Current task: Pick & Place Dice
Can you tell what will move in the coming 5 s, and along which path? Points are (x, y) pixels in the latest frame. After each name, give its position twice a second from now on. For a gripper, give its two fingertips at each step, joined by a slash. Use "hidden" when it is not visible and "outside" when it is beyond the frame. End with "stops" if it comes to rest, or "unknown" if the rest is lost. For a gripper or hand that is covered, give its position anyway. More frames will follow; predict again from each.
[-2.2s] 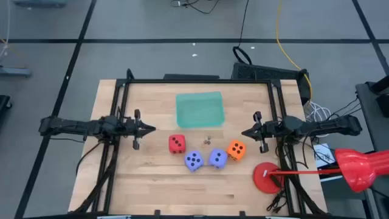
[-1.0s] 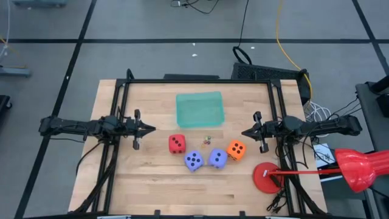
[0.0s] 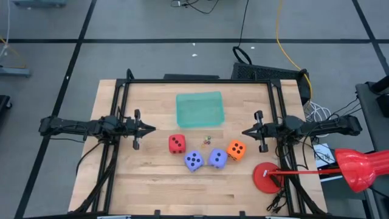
robot's left gripper: (156, 128)/(156, 130) (156, 128)/(156, 130) (156, 128)/(156, 130) (155, 126)/(155, 128) (154, 122)/(154, 123) (154, 115)/(154, 116) (155, 120)/(155, 121) (157, 128)/(158, 130) (159, 128)/(159, 129) (163, 129)/(164, 130) (164, 130)/(165, 131)
robot's right gripper: (241, 135)/(241, 135) (241, 135)/(241, 135) (240, 136)/(240, 136) (240, 136)/(240, 136) (241, 134)/(241, 134) (240, 131)/(240, 131) (236, 126)/(236, 126) (227, 126)/(227, 126) (223, 127)/(223, 127) (223, 126)/(223, 126) (219, 124)/(221, 120)

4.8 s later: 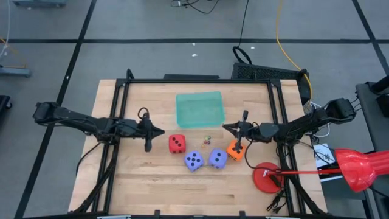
robot's right gripper: (222, 126)/(222, 125) (220, 134)/(224, 124) (228, 150)/(232, 135) (234, 150)/(240, 137) (234, 154)/(240, 142) (234, 158)/(239, 145) (239, 160)/(242, 145) (242, 160)/(244, 145) (241, 160)/(242, 144) (241, 156)/(243, 141) (239, 155)/(242, 141)

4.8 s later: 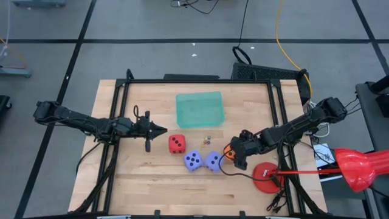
large orange die: (232, 151) (232, 151) (230, 149) (231, 146) (232, 144) (230, 140) (228, 136) stops
robot's right gripper: (240, 155)/(243, 141) (239, 155)/(242, 140) (232, 153)/(235, 139) (230, 153)/(233, 138) (229, 151)/(232, 136) (228, 150)/(230, 134) (228, 143)/(231, 128) (227, 141)/(232, 127) (231, 145)/(235, 132) stops

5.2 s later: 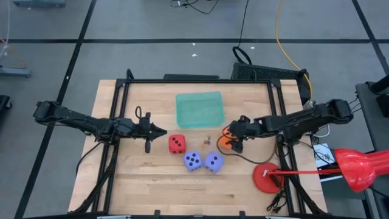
large orange die: (227, 139) (226, 136) (216, 111) stops
robot's left gripper: (167, 131)/(167, 133) (167, 131)/(167, 133) (167, 131)/(168, 133) (167, 131)/(167, 133) (167, 131)/(167, 133) (167, 132)/(167, 133) (167, 133)/(167, 134) (167, 136)/(167, 137) (167, 135)/(167, 136) (169, 139)/(169, 140) (169, 140)/(169, 142)
robot's right gripper: (229, 143)/(232, 132) (226, 140)/(228, 128) (216, 116)/(222, 105) (209, 108)/(213, 99) (209, 130)/(207, 121) (210, 121)/(210, 116) (214, 138)/(214, 137) (229, 137)/(229, 137) (227, 136)/(227, 135) (222, 145)/(223, 134) (215, 153)/(216, 138)

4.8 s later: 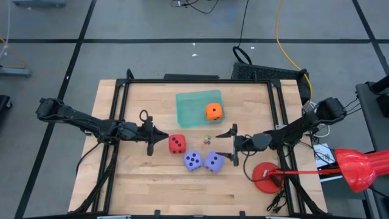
robot's right gripper: (215, 153)/(215, 138) (217, 149)/(221, 136) (215, 152)/(219, 139) (212, 162)/(216, 148) (211, 165)/(215, 149) (212, 162)/(218, 147) (211, 168)/(217, 154) (211, 169)/(218, 155) (219, 167)/(225, 154) (220, 167)/(226, 154) (219, 164)/(223, 153)

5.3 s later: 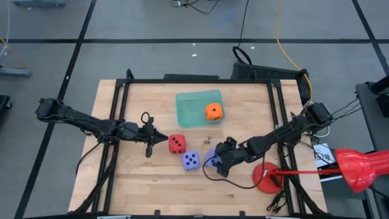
large purple die: (214, 158) (212, 159) (212, 159) (211, 158) (210, 158) (209, 157) (208, 157) (208, 156) (212, 148) stops
robot's left gripper: (169, 138)/(169, 139) (169, 137)/(169, 139) (169, 137)/(169, 139) (169, 137)/(169, 139) (169, 138)/(169, 139) (169, 138)/(169, 139) (168, 142)/(168, 144) (177, 145)/(176, 146) (190, 145)/(190, 146) (200, 142)/(200, 143) (201, 142)/(201, 144)
robot's right gripper: (217, 160)/(221, 148) (214, 148)/(217, 139) (217, 154)/(217, 147) (215, 164)/(218, 150) (211, 162)/(217, 148) (211, 166)/(217, 153) (211, 167)/(216, 153) (211, 155)/(215, 142) (216, 145)/(219, 138) (228, 145)/(229, 144) (217, 149)/(217, 149)

